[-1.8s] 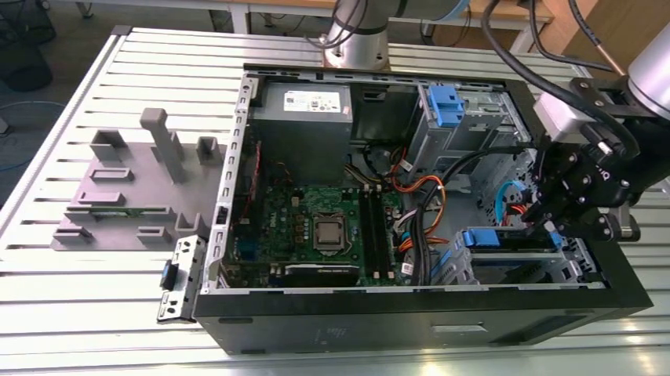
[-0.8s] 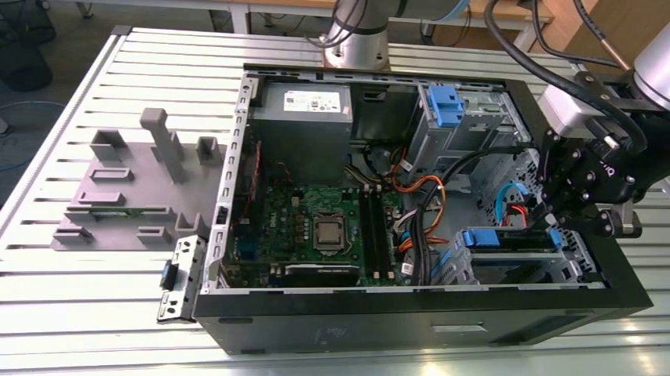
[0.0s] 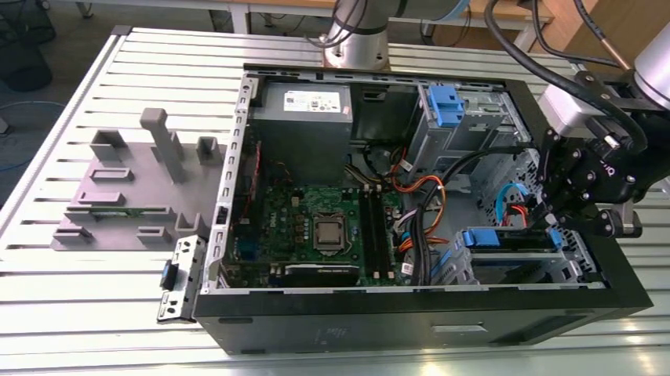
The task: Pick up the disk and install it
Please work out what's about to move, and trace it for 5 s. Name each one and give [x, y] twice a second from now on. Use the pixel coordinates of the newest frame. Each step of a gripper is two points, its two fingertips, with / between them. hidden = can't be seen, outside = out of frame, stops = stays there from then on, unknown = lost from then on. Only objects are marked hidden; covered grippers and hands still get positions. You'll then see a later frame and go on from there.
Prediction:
gripper: [537, 223]/[537, 223] [537, 223]/[537, 223] [537, 223]/[537, 223] [533, 223]/[533, 223] [536, 219]/[537, 219] [546, 208]/[546, 208] [546, 196]/[546, 196] [540, 188]/[541, 189] [538, 191]/[538, 191] [535, 189]/[539, 196] [532, 190]/[538, 201]

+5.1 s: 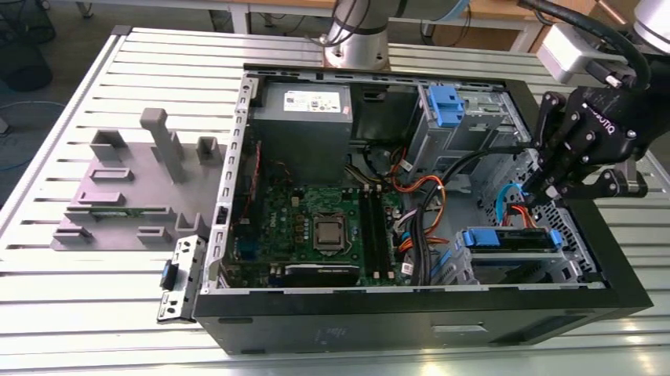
gripper: [532, 191]/[537, 201] [529, 194]/[535, 204] [531, 197]/[533, 202] [529, 198]/[532, 203] [525, 201]/[527, 206] [524, 202]/[526, 207] [523, 203]/[525, 207] [520, 209]/[522, 214] [520, 214]/[522, 219] [521, 219]/[523, 224] [521, 220]/[524, 225]

